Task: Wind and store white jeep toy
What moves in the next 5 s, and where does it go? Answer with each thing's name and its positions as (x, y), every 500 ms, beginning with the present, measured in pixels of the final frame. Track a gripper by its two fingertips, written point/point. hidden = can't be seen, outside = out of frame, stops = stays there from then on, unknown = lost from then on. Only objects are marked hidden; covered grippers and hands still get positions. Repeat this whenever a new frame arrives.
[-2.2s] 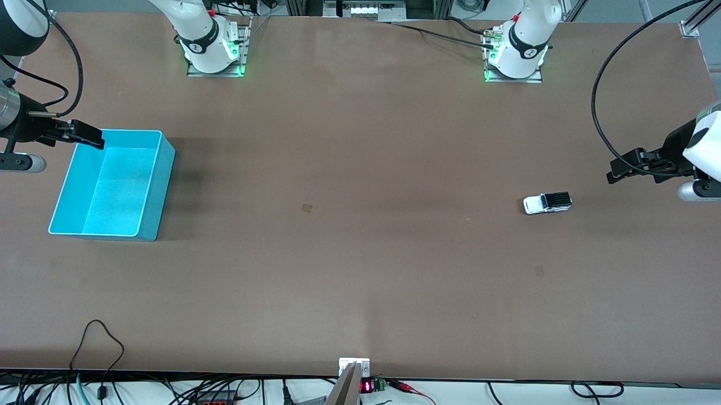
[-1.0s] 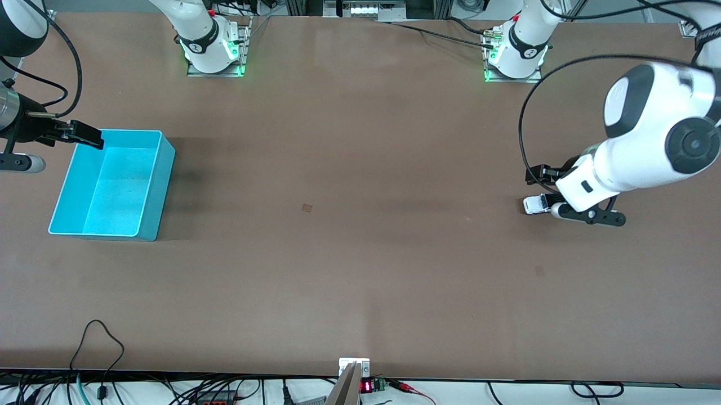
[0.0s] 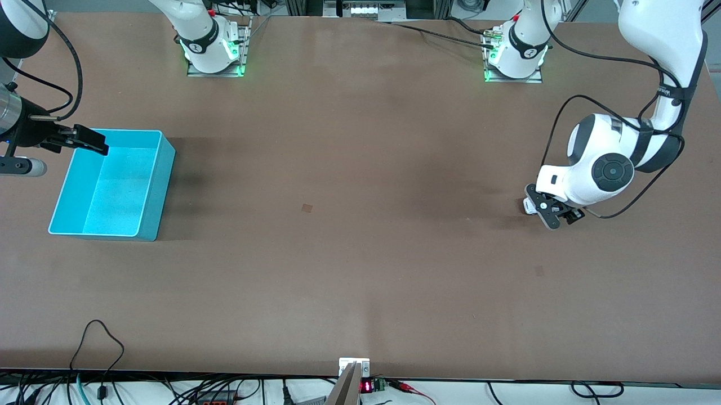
robot's left gripper: (544, 187)/(561, 213) (550, 185)/(559, 213) (547, 188)/(552, 216) (554, 187)/(558, 215) (552, 183)/(556, 212) (552, 184)/(556, 211) (551, 192)/(553, 208) (552, 193)/(553, 208) (551, 193)/(552, 209) (544, 193)/(546, 209) (543, 193)/(545, 208)

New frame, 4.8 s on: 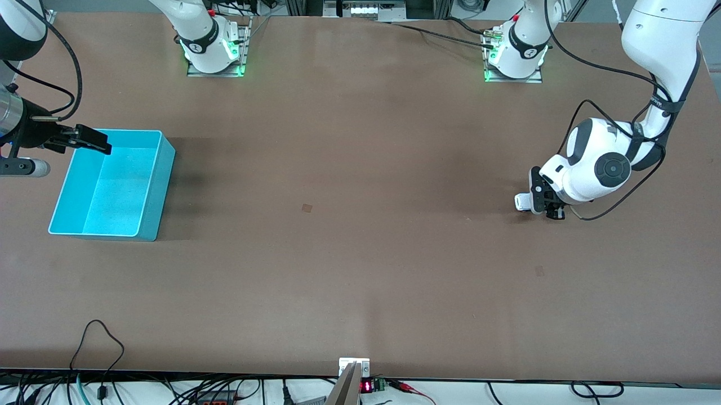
white toy jeep: (539, 201) (540, 201) (544, 201) (556, 201) (569, 201) (581, 201) (590, 201) (598, 201) (606, 201) (596, 201) (554, 198)
robot's left gripper: (543, 193)/(545, 208) (544, 193)/(546, 208) (549, 193)/(550, 208) (558, 193)/(560, 208) (573, 193)/(575, 208) (587, 193)/(589, 208) (595, 193)/(597, 208) (604, 193)/(606, 208) (612, 193)/(614, 209) (608, 196)/(611, 219) (612, 189)/(616, 220)

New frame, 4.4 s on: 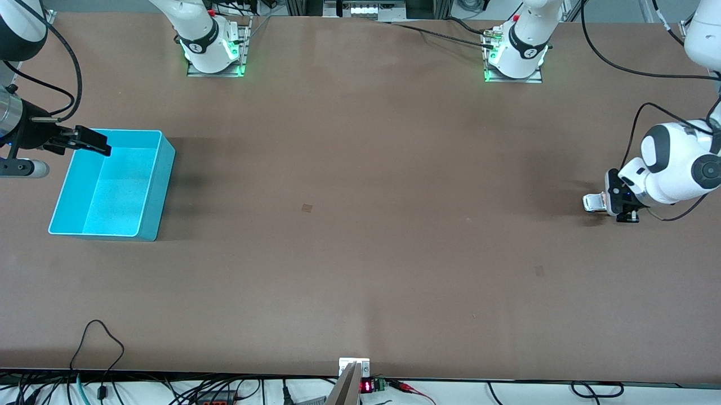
white toy jeep: (607, 201) (565, 199) (522, 196) (468, 191) (396, 183) (326, 176) (256, 169) (226, 166) (210, 164) stops
robot's left gripper: (611, 194)/(613, 212) (611, 195)/(614, 225) (612, 185)/(617, 217) (604, 194)/(611, 226) (587, 201)/(596, 235) (569, 203)/(582, 237) (562, 205)/(580, 238) (557, 208)/(584, 238) (561, 213)/(597, 233) (594, 210)/(636, 218) (615, 198)/(661, 198)
robot's right gripper: (66, 150)/(107, 152) (67, 149)/(108, 150) (67, 149)/(108, 150) (67, 149)/(108, 150) (67, 148)/(108, 149) (67, 148)/(109, 149) (69, 145)/(110, 146) (74, 142)/(114, 143) (88, 143)/(126, 144) (115, 143)/(152, 151) (141, 142)/(172, 156)

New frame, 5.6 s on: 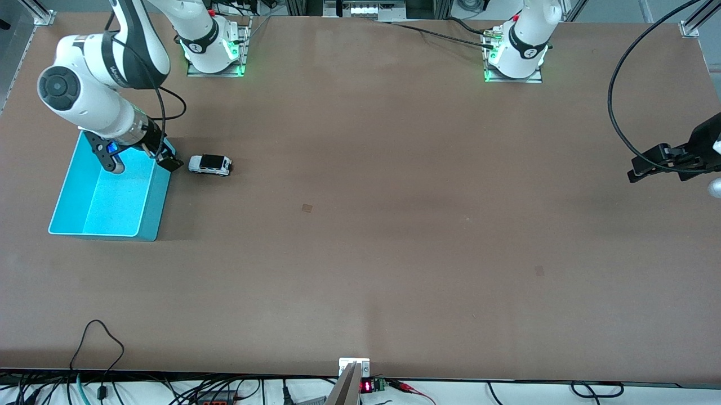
robot's right gripper: (163, 138)/(178, 164) (187, 139)/(192, 168) (202, 146)/(203, 175) (208, 151)/(208, 179) (210, 150)/(210, 178) (212, 147)/(213, 175) (215, 146)/(216, 173) (208, 145)/(210, 173) (208, 144)/(211, 172) (209, 144)/(213, 171) (210, 151)/(214, 167)

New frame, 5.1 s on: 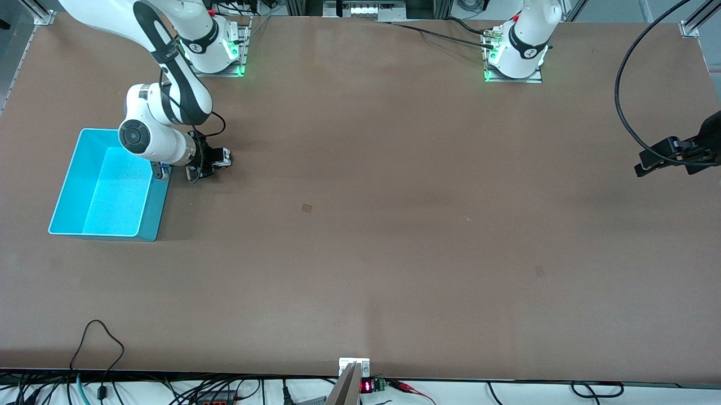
white toy jeep: (208, 163) (206, 163) (191, 161) (145, 152) (100, 144) (106, 163) (119, 175) (124, 177) (129, 179) stops
robot's right gripper: (210, 151)/(213, 167) (207, 152)/(211, 167) (188, 153)/(196, 167) (138, 145)/(152, 155) (92, 140)/(110, 143) (96, 159)/(115, 159) (111, 171)/(129, 170) (121, 175)/(138, 174) (122, 177)/(139, 176) (112, 178)/(141, 175) (87, 183)/(120, 181)

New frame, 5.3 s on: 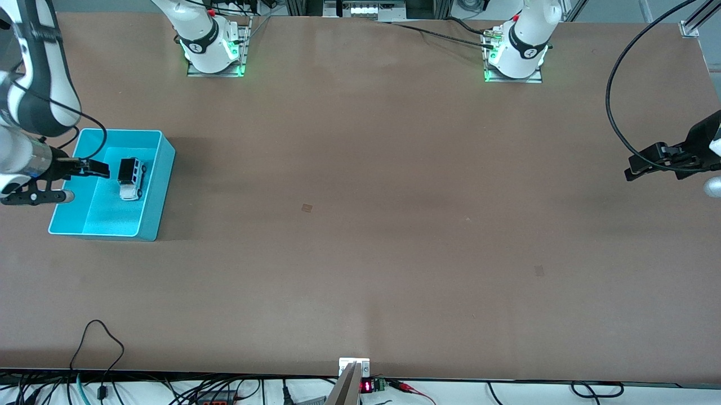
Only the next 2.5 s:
robot's right gripper: (72, 176)/(107, 175) (64, 154)/(104, 153) (39, 141)/(82, 140) (42, 136)/(85, 137) (48, 139)/(91, 140) (49, 139)/(92, 140)

